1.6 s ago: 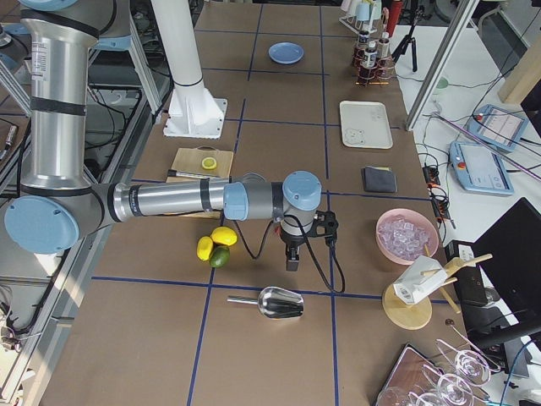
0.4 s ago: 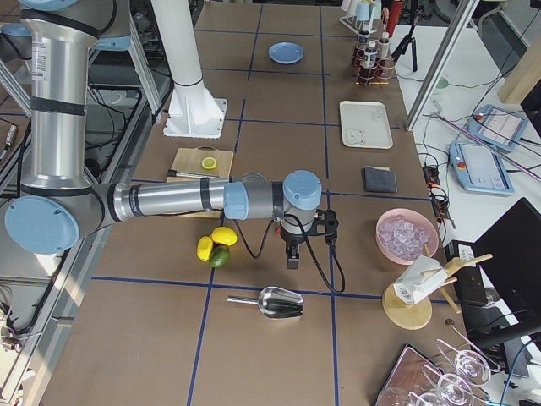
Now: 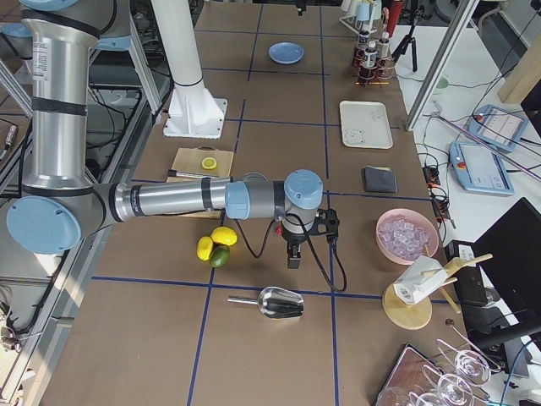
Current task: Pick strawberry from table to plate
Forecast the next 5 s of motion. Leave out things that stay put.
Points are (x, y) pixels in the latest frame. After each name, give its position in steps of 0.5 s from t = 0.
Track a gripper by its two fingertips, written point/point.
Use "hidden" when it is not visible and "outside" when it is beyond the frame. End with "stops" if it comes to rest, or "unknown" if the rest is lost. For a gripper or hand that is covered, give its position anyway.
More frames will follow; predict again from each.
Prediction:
blue plate: (286, 53) (286, 54) (286, 54) (286, 54) (292, 62) (284, 88) (278, 109) (280, 117) stops
robot's left gripper: (301, 17)/(298, 21) (293, 45)/(288, 50) (290, 49)/(287, 54) (288, 52)/(288, 53) (292, 56)/(292, 57) (286, 82)/(286, 82) (277, 108)/(277, 108) (279, 112)/(279, 112) (279, 112)/(279, 112) (280, 108)/(280, 109) (281, 91)/(281, 93)
robot's right gripper: (291, 235)/(291, 263) (290, 233)/(291, 261) (289, 232)/(290, 259) (289, 231)/(290, 259) (289, 231)/(290, 258) (289, 231)/(290, 259) (289, 231)/(290, 259) (289, 230)/(290, 258) (289, 230)/(290, 257) (289, 221)/(291, 248) (289, 212)/(288, 235)

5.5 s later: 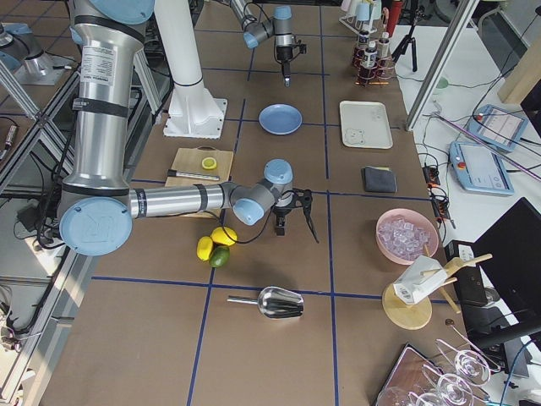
red strawberry: hidden hidden hidden (281, 219) (285, 182) (288, 146) (287, 133) (285, 121) stops
robot's right gripper: (283, 212)/(282, 233) (280, 221)/(279, 242) (277, 226)/(276, 241) (276, 222)/(276, 229) (283, 186)/(282, 193) (286, 144)/(284, 150) (285, 115)/(283, 120) (284, 114)/(282, 119) (281, 118)/(278, 123) stops

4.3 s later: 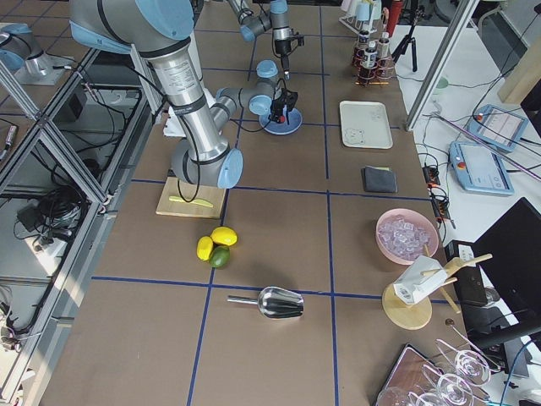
robot's left gripper: (284, 80)/(285, 84) (284, 80)/(285, 83) (285, 79)/(285, 83) (289, 68)/(290, 72) (301, 42)/(297, 49) (310, 13)/(305, 20) outside/(305, 5) outside/(301, 6) (300, 0)/(298, 6) stops
robot's right gripper: (280, 118)/(278, 123) (280, 118)/(277, 124) (282, 110)/(276, 123) (284, 112)/(277, 128) (283, 159)/(280, 180) (283, 220)/(286, 246) (277, 252)/(281, 281) (285, 250)/(286, 280) stops

